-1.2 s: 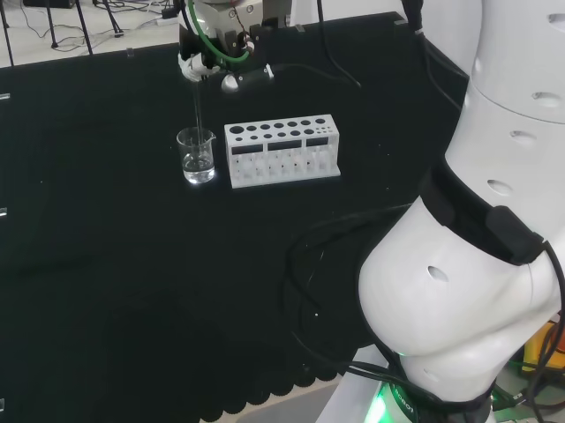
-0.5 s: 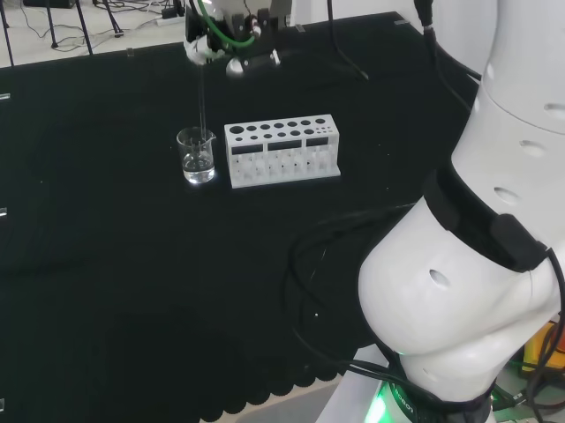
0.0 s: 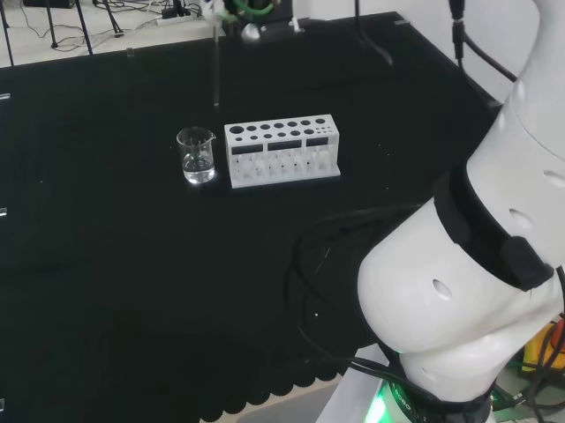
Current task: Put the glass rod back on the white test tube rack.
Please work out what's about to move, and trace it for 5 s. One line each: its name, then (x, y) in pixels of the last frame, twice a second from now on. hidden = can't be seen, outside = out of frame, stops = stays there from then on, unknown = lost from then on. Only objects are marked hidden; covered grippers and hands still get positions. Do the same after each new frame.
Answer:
glass rod: (216, 61) (245, 62) (274, 63) (270, 72) (267, 80) (267, 86) (263, 91) (263, 99) (268, 110) (267, 117) (265, 119)
robot's hand: (204, 13) (254, 9) (263, 15) (258, 23) (256, 35) (256, 41) (253, 43) (248, 60) (257, 68) (256, 77) (252, 77)

